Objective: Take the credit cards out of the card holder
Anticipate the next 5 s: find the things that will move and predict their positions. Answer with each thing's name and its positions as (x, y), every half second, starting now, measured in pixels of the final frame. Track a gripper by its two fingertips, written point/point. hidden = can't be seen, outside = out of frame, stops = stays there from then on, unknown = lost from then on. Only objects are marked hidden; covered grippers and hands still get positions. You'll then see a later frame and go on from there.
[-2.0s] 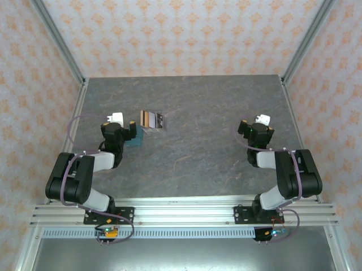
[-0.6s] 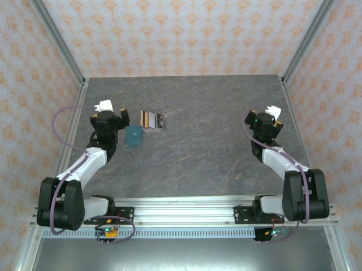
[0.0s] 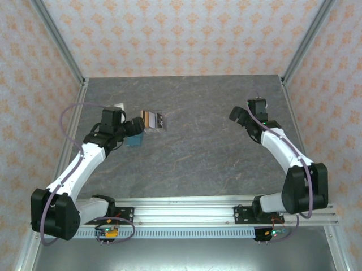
teal card holder: (134, 136) (134, 136) (134, 136) (134, 136) (134, 136) (145, 141) (161, 149) (168, 152) (169, 151) (175, 146) (175, 146)
robot's left gripper: (124, 126)/(140, 122) (148, 134)/(156, 133) (153, 123)/(159, 122) (133, 121)/(144, 119) (123, 135)/(129, 132) (136, 139)/(140, 138) (159, 149)/(165, 147) (139, 143)/(147, 138) (141, 147)/(149, 142) (157, 152)/(164, 148) (164, 149)/(170, 145)
robot's right gripper: (236, 114)/(254, 122) (219, 120)/(235, 127) (217, 120)/(233, 127) (217, 121)/(232, 128) (212, 124)/(227, 130) (211, 124)/(227, 130) (194, 132)/(208, 136) (173, 149)/(181, 149) (176, 147)/(185, 146) (179, 144)/(187, 144) (182, 148)/(185, 148)

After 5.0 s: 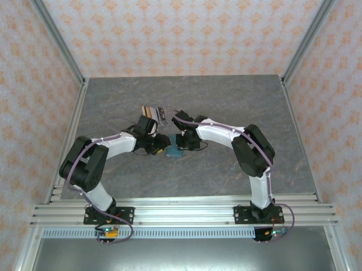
robot's left gripper: (164, 149)/(170, 145) (170, 148)/(175, 145) (174, 144)/(175, 143) (173, 144)/(174, 143) (173, 144)/(174, 144) (174, 145)/(174, 145) (173, 145)/(173, 145) (173, 145)/(173, 145) (173, 146)/(173, 146) (172, 145)/(172, 145) (169, 146)/(172, 145)
robot's right gripper: (182, 148)/(185, 149) (184, 147)/(187, 147) (184, 143)/(191, 144) (179, 136)/(187, 139) (178, 140)/(184, 143) (180, 142)/(182, 143) (188, 144)/(189, 144) (178, 138)/(187, 141) (179, 142)/(184, 144) (185, 147)/(185, 147) (188, 146)/(193, 147)

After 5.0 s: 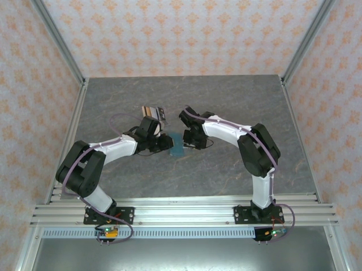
teal card holder: (176, 145) (174, 146) (173, 146) (173, 146) (173, 145) (172, 143) (180, 143) (183, 142) stops
robot's left gripper: (169, 146)/(172, 145) (156, 147)/(168, 142) (148, 146)/(165, 139) (138, 144)/(155, 136) (131, 144)/(149, 135) (136, 144)/(151, 136) (165, 139)/(172, 137) (191, 135)/(191, 135) (188, 139)/(188, 139) stops
robot's right gripper: (188, 146)/(193, 147) (187, 144)/(194, 144) (188, 144)/(191, 143) (187, 145)/(187, 145) (178, 137)/(178, 137) (182, 135)/(183, 135) (202, 137)/(202, 137) (202, 135)/(205, 136) (198, 136)/(203, 137) (202, 138)/(203, 138) (199, 141)/(199, 141)

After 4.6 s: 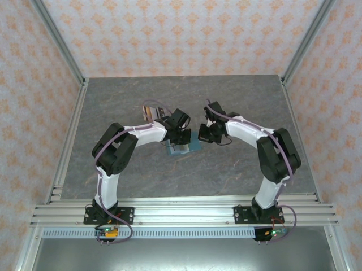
robot's left gripper: (188, 141)/(188, 141) (183, 138)/(185, 137) (166, 143)/(173, 140) (168, 143)/(174, 141) (170, 142)/(175, 140) (170, 142)/(177, 140) (175, 142)/(180, 140) (176, 143)/(178, 142) (177, 142)/(178, 142) (171, 142)/(176, 140) (173, 142)/(177, 141)
robot's right gripper: (201, 139)/(202, 139) (199, 142)/(199, 142) (195, 147)/(196, 147) (195, 147)/(196, 147) (195, 147)/(196, 147) (195, 147)/(196, 147) (195, 147)/(196, 147) (189, 146)/(194, 147) (185, 149)/(189, 150) stops

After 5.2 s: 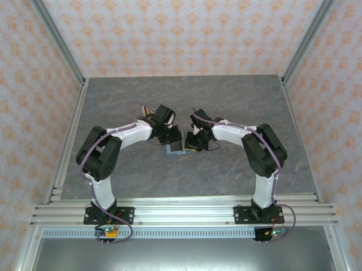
robot's left gripper: (178, 140)/(180, 139) (186, 140)/(189, 139) (166, 133)/(170, 131) (166, 141)/(168, 139) (170, 142)/(170, 142) stops
robot's right gripper: (187, 148)/(190, 149) (195, 142)/(198, 143) (183, 138)/(186, 139) (181, 139)/(183, 140) (180, 140)/(182, 141) (180, 141)/(181, 142) (182, 141)/(183, 142) (185, 140)/(187, 141) (182, 141)/(186, 142) (181, 141)/(184, 142) (181, 142)/(181, 142)

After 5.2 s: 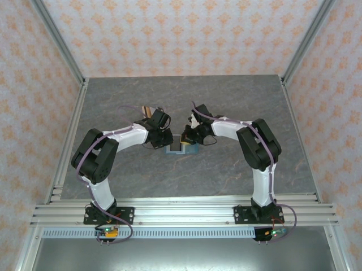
black credit card: (175, 143) (176, 143) (176, 143) (176, 143) (177, 143) (187, 139) (184, 127) (179, 117) (170, 117) (164, 116) (161, 115)
robot's left gripper: (169, 143)/(170, 142) (169, 141)/(171, 141) (171, 139)/(172, 139) (171, 141)/(171, 141) (170, 141)/(173, 140) (166, 138)/(174, 134) (170, 127)/(180, 120) (175, 121)/(178, 119) (174, 120)/(174, 120) (153, 107)/(153, 107) (157, 112)/(157, 112)
robot's right gripper: (182, 142)/(182, 142) (185, 140)/(186, 141) (182, 141)/(185, 143) (180, 141)/(183, 142) (182, 141)/(183, 141) (192, 136)/(192, 136) (187, 120)/(187, 120) (187, 115)/(187, 115) (187, 116)/(192, 122) (196, 122)/(211, 129) (198, 124)/(214, 130)

